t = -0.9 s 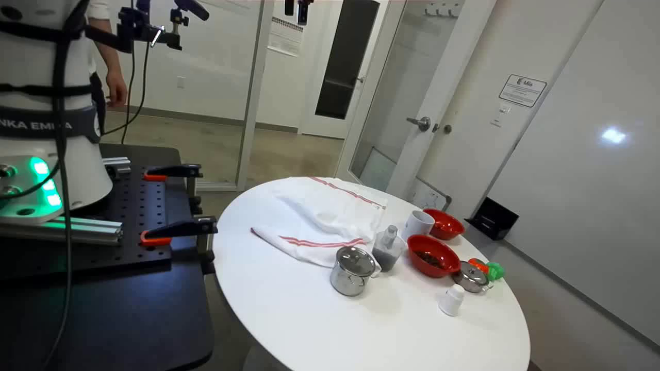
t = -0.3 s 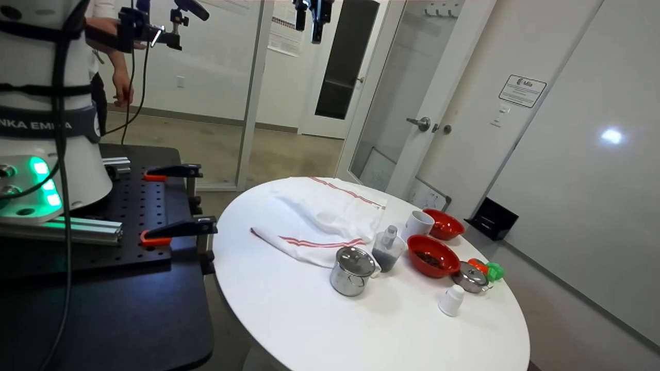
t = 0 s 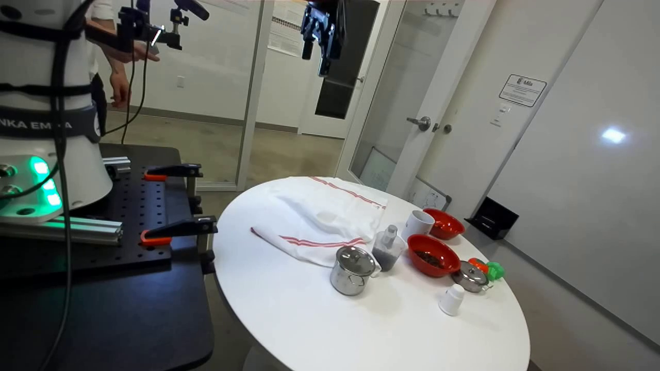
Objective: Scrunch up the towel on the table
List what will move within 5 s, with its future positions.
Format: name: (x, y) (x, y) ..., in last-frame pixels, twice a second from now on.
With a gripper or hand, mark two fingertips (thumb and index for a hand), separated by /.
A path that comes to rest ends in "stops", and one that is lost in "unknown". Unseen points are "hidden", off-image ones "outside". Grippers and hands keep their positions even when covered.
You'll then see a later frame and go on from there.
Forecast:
human hand on the left: (153, 47)/(160, 60) (141, 41)/(151, 48) outside (134, 50)/(144, 59) (140, 61)/(154, 75) (139, 72)/(155, 90) (129, 70)/(145, 87) outside outside (106, 52)/(120, 58) (109, 52)/(123, 59)
human hand on the right: (117, 102)/(122, 108) (114, 103)/(120, 108) (116, 103)/(121, 108) (117, 103)/(122, 109) (111, 100)/(117, 106) (106, 96)/(111, 102) (107, 94)/(111, 101) (110, 94)/(115, 100) (112, 94)/(118, 99) (115, 91)/(120, 96) (117, 89)/(121, 95)
gripper: (324, 77)/(308, 61) (321, 108)/(307, 96) (322, 117)/(309, 107) (319, 125)/(316, 116) (330, 151)/(327, 141) (335, 178)/(329, 167) (327, 188)/(323, 179) (322, 191)/(322, 183) (319, 198)/(324, 194) (311, 208)/(319, 204) (316, 215)/(322, 212)

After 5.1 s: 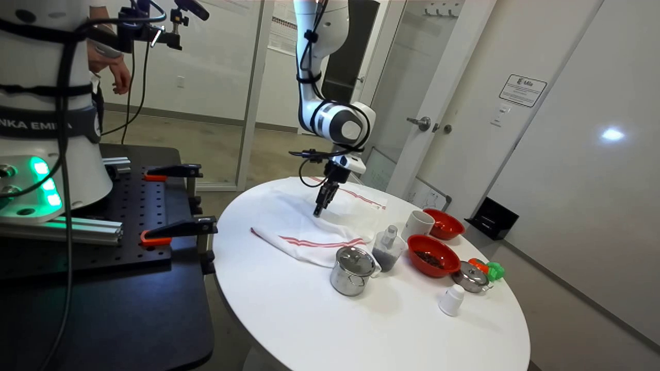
white towel with red stripes: (323, 218) (323, 218) (328, 209) (337, 201) (344, 175) (346, 166) (344, 165) (351, 161) (353, 165) (349, 180) (345, 201)
human hand on the left: (109, 50)/(124, 58) (107, 12)/(120, 10) (115, 1)/(130, 3) outside outside outside outside outside outside outside outside
gripper: (317, 215)/(322, 212) (321, 210)/(322, 210) (337, 190)/(337, 190) (344, 168)/(345, 168) (357, 134)/(357, 134) (367, 106)/(367, 106) (367, 105)/(367, 105) (372, 95)/(373, 95) (370, 102)/(370, 102) (370, 125)/(371, 125) (357, 159)/(357, 159)

